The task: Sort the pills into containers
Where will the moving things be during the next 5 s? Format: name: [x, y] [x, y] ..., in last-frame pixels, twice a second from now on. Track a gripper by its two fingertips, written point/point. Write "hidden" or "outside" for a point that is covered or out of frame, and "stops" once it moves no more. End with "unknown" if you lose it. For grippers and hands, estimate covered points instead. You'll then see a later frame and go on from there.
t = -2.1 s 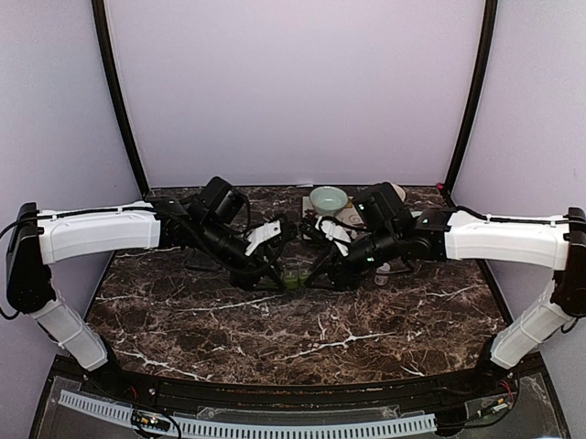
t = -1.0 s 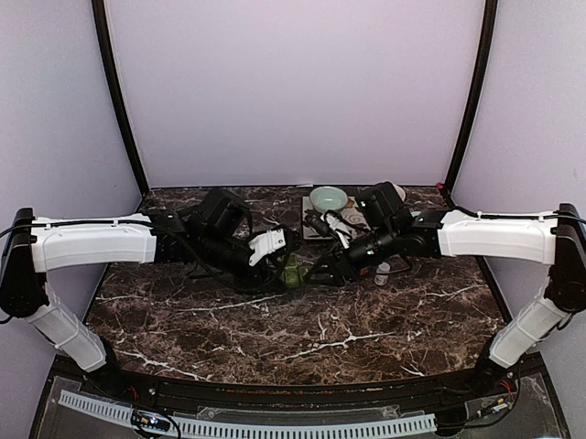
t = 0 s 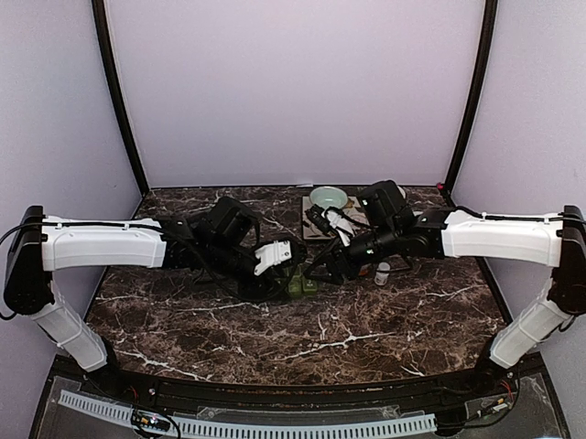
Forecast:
robot's left gripper: [286, 281]/[288, 297] [288, 286]/[289, 302] [291, 286]/[291, 302] [288, 281]/[292, 303] [275, 263]/[286, 291] [260, 249]/[278, 274] [262, 248]/[282, 270] [262, 248]/[282, 269] [262, 248]/[282, 269] [260, 246]/[282, 267] [226, 200]/[257, 215]
robot's right gripper: [305, 276]/[315, 262] [300, 280]/[308, 267] [296, 276]/[299, 271] [296, 273]/[296, 272] [295, 271]/[295, 270] [298, 273]/[298, 273] [300, 265]/[300, 265] [302, 270]/[302, 270] [302, 272]/[310, 271] [305, 261]/[316, 258] [310, 206]/[347, 195]

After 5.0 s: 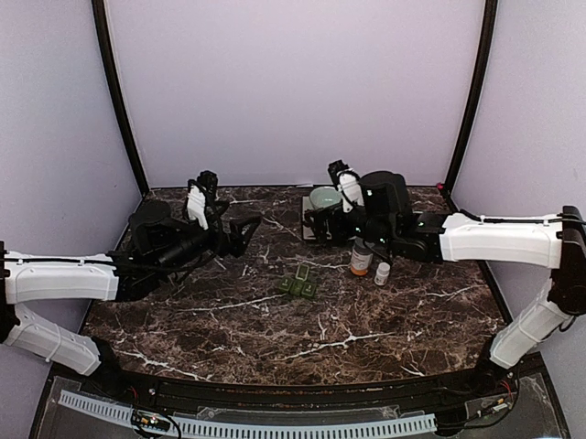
orange and white pill bottle: [362, 257] [362, 257] [362, 257] [362, 257] [362, 257] [362, 257] [361, 254] [333, 235] [308, 222] [293, 217] [286, 217]
grey bottle cap: [364, 242] [364, 242] [364, 242] [364, 242] [364, 242] [365, 242] [366, 239] [347, 223] [328, 213] [315, 208] [309, 209]
robot's left gripper: [228, 204]/[259, 218] [225, 197]/[257, 207] [228, 209]/[261, 219] [227, 219]/[260, 229] [229, 224]/[261, 232] [230, 227]/[262, 236] [238, 234]/[267, 241] [257, 233]/[276, 236] [274, 236]/[279, 233] [277, 226]/[274, 223] [278, 224]/[271, 221]
robot's right gripper: [307, 215]/[342, 202] [328, 168]/[356, 165] [348, 201]/[381, 200] [347, 230]/[378, 229] [349, 240]/[380, 239] [353, 246]/[375, 245] [354, 244]/[371, 244] [334, 221]/[349, 222] [315, 207]/[326, 211] [303, 201]/[312, 207] [293, 202]/[300, 210]

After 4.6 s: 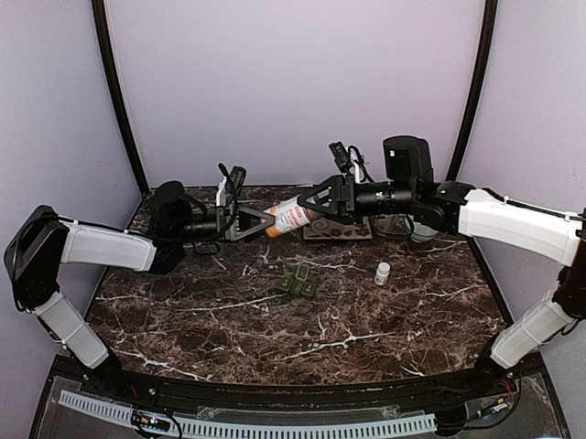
orange and white pill bottle: [289, 216] [285, 218] [281, 219] [278, 220] stops
grey bottle cap: [312, 208] [308, 209] [305, 211] stops
robot's left gripper: [278, 225]/[273, 221] [278, 225]/[272, 222] [278, 226]/[271, 224] [277, 228]/[271, 228] [274, 226]/[270, 228] [274, 225]/[270, 228] [274, 226]/[266, 225] [275, 231]/[266, 230] [273, 226]/[268, 230] [270, 220]/[268, 228] [272, 224]/[270, 233]
robot's right gripper: [299, 202]/[307, 209] [290, 202]/[297, 209] [289, 205]/[297, 211] [291, 208]/[299, 215] [292, 209]/[303, 218] [294, 210]/[302, 215] [297, 217]/[303, 208] [296, 226]/[306, 209] [298, 215]/[314, 210] [299, 196]/[315, 210] [295, 201]/[308, 215]

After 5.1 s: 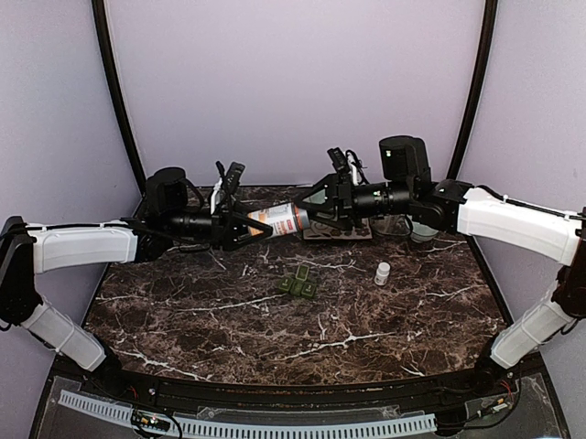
orange and white pill bottle: [276, 220] [276, 218] [276, 218] [276, 219] [279, 218] [280, 217] [284, 223] [283, 221] [288, 222] [288, 220] [284, 215]
grey bottle cap: [302, 215] [302, 213] [302, 213] [304, 214] [307, 213] [307, 212] [310, 219] [310, 217] [316, 219] [317, 217] [313, 210]
robot's left gripper: [272, 223]/[271, 232] [272, 220]/[271, 229] [272, 220]/[271, 229] [277, 224]/[271, 228] [279, 224]/[272, 226] [276, 219]/[273, 226] [279, 224]/[277, 233] [278, 220]/[277, 231] [285, 222]/[280, 228] [287, 225]/[280, 226] [283, 218]/[279, 223]
robot's right gripper: [296, 202]/[307, 215] [295, 203]/[306, 215] [296, 206]/[304, 215] [304, 218]/[310, 210] [305, 230]/[319, 208] [309, 212]/[324, 205] [300, 206]/[314, 219] [301, 207]/[309, 217] [312, 217]/[318, 210] [313, 227]/[324, 204] [315, 217]/[328, 202]

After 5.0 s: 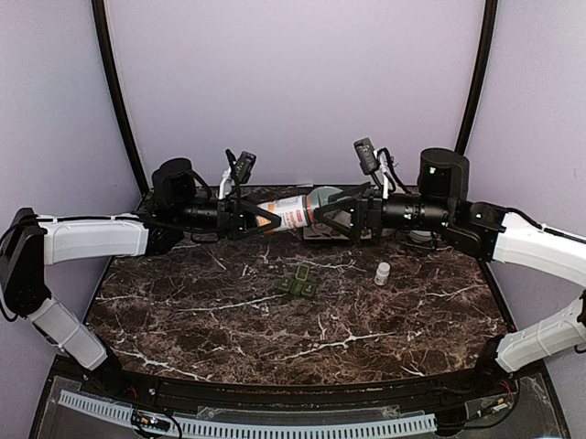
grey bottle cap: [312, 209] [310, 210] [312, 214] [317, 219] [317, 216] [314, 214] [315, 215] [317, 216] [318, 216] stops
robot's left gripper: [283, 218]/[278, 223] [280, 217]/[277, 225] [280, 220]/[277, 228] [290, 227]/[283, 229] [286, 225]/[279, 225] [283, 222]/[279, 227] [286, 228]/[284, 237] [285, 222]/[284, 232] [285, 220]/[285, 229] [290, 224]/[284, 226] [291, 227]/[284, 227]
robot's right gripper: [315, 214]/[328, 201] [304, 206]/[318, 217] [304, 203]/[311, 210] [319, 221]/[325, 210] [318, 227]/[333, 204] [315, 210]/[332, 207] [305, 210]/[316, 220] [306, 212]/[316, 224] [313, 213]/[320, 221] [320, 223]/[327, 212] [321, 228]/[329, 212]

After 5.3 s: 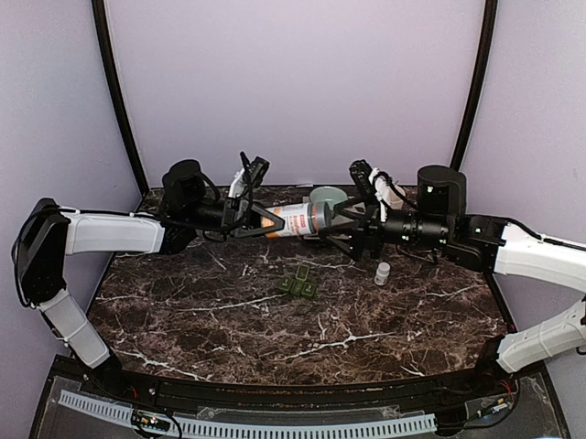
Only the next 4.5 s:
orange and white pill bottle: [289, 220] [289, 220] [287, 215] [289, 217] [289, 218] [285, 215] [276, 240] [272, 251] [273, 262] [274, 273]
grey bottle cap: [320, 217] [320, 217] [317, 212] [318, 214] [328, 211] [338, 203] [353, 205] [359, 211] [360, 214] [361, 217]
robot's left gripper: [290, 227]/[282, 227] [289, 225]/[283, 227] [285, 219]/[282, 226] [285, 220]/[282, 228] [287, 221]/[281, 223] [283, 217]/[278, 220] [270, 245]/[270, 248] [265, 256]/[271, 259] [265, 266]/[272, 270] [265, 277]/[274, 283]
robot's right gripper: [320, 233]/[335, 209] [322, 214]/[339, 204] [313, 202]/[326, 213] [312, 209]/[318, 216] [328, 217]/[335, 206] [333, 209]/[343, 198] [345, 212]/[358, 202] [348, 217]/[362, 209] [350, 222]/[364, 214] [351, 223]/[365, 215]

